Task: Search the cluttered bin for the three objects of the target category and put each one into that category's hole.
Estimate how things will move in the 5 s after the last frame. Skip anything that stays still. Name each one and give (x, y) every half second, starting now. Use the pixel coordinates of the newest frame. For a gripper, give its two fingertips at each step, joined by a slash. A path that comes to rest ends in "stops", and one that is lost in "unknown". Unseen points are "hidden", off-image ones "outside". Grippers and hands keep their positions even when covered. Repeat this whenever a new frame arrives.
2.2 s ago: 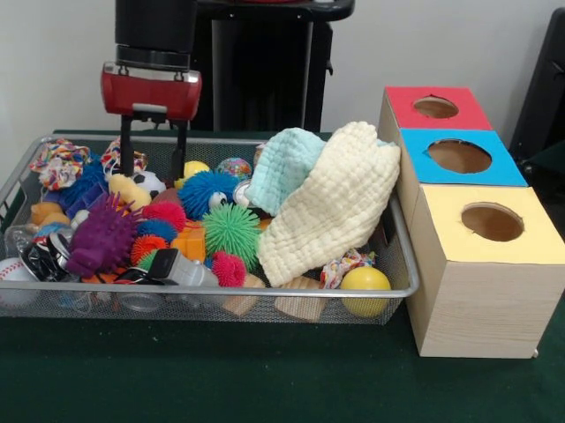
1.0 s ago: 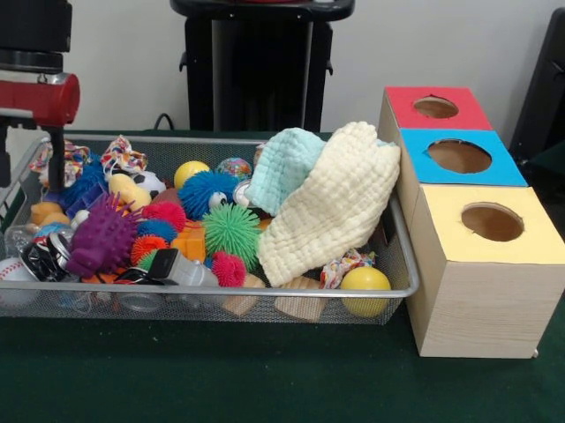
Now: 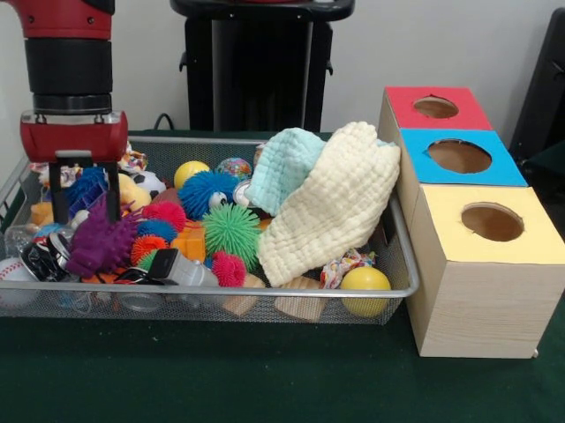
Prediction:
robot gripper: (61, 222)/(114, 221) (64, 229)/(117, 225) (45, 224)/(100, 218) (38, 221)/(94, 216) (36, 220)/(92, 217) (41, 226)/(97, 222) (29, 226)/(81, 223) (15, 213)/(67, 213) (22, 209)/(73, 209) (31, 217)/(80, 214) (29, 227)/(78, 224)

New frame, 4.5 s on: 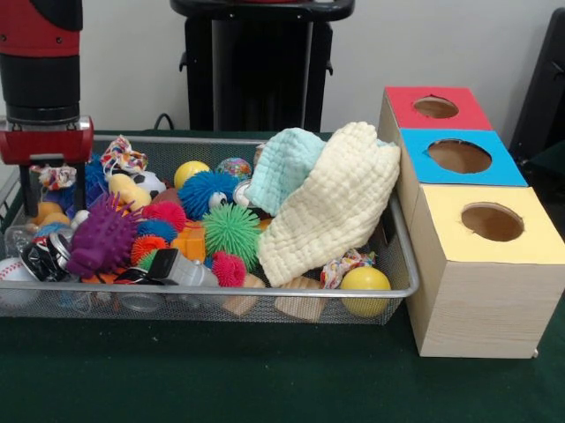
crushed clear plastic bottle with blue label: (46, 240) (46, 240) (46, 240) (46, 241) (45, 241) (44, 240) (39, 238) (31, 232) (27, 224) (30, 223) (43, 238)
robot gripper: (31, 217)/(80, 214) (29, 227)/(78, 224) (29, 234)/(76, 230) (29, 237)/(76, 233) (28, 238)/(73, 235) (35, 236)/(59, 233) (33, 232)/(47, 229) (14, 222)/(29, 219) (5, 211)/(17, 208) (2, 202)/(13, 200) (21, 200)/(36, 199)

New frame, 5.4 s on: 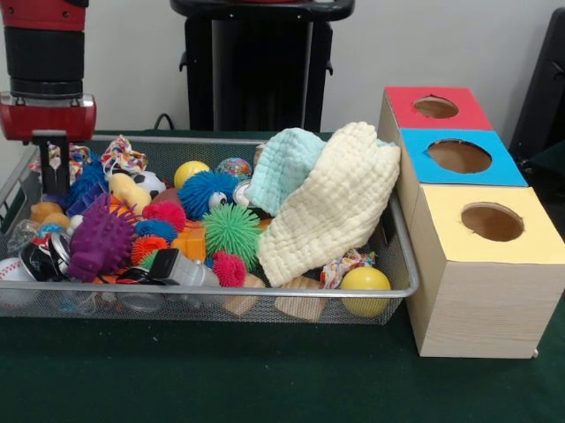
robot gripper: (49, 194)/(64, 194) (39, 193)/(88, 192) (39, 193)/(88, 192) (33, 195)/(82, 193) (20, 193)/(70, 192) (18, 192)/(67, 191) (31, 197)/(80, 197) (27, 189)/(80, 189) (15, 185)/(69, 185) (15, 196)/(67, 193) (28, 207)/(79, 204)

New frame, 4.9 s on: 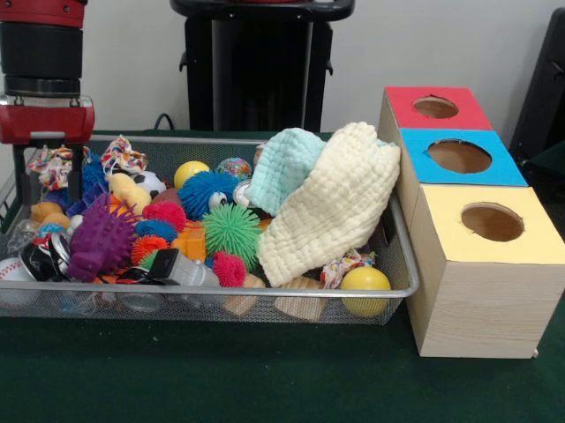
robot gripper: (24, 204)/(75, 201) (43, 219)/(93, 217) (51, 228)/(99, 223) (32, 227)/(80, 223) (28, 226)/(77, 223) (30, 228)/(78, 224) (20, 237)/(69, 234) (16, 248)/(64, 244) (18, 257)/(67, 253) (19, 261)/(69, 256) (19, 262)/(69, 257)

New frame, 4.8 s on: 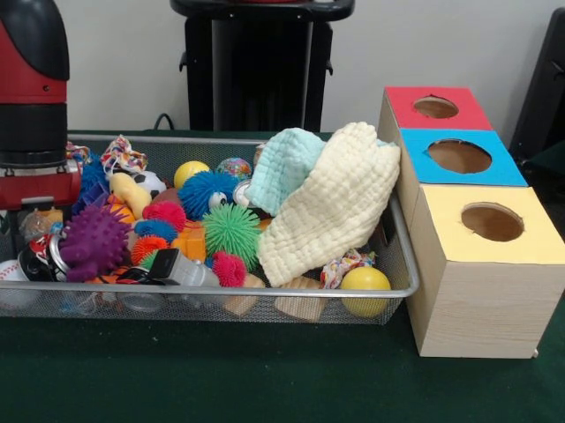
robot gripper: (19, 262)/(69, 256) (19, 263)/(69, 257) (23, 263)/(62, 258) (37, 262)/(60, 259) (43, 261)/(60, 258) (38, 257)/(55, 255) (35, 255)/(52, 253) (23, 254)/(59, 252) (14, 253)/(63, 251) (13, 253)/(62, 250) (19, 240)/(67, 237)

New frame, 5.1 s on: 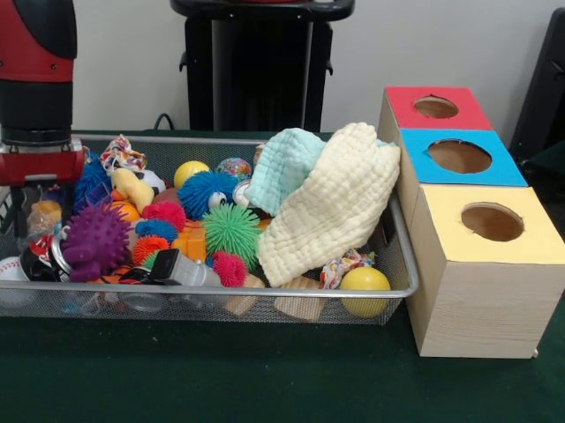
robot gripper: (20, 237)/(68, 234) (25, 234)/(72, 230) (32, 237)/(79, 231) (42, 243)/(87, 235) (51, 245)/(92, 234) (39, 232)/(81, 221) (38, 231)/(80, 220) (36, 229)/(78, 218) (30, 220)/(72, 212) (27, 212)/(68, 205) (37, 209)/(76, 201)

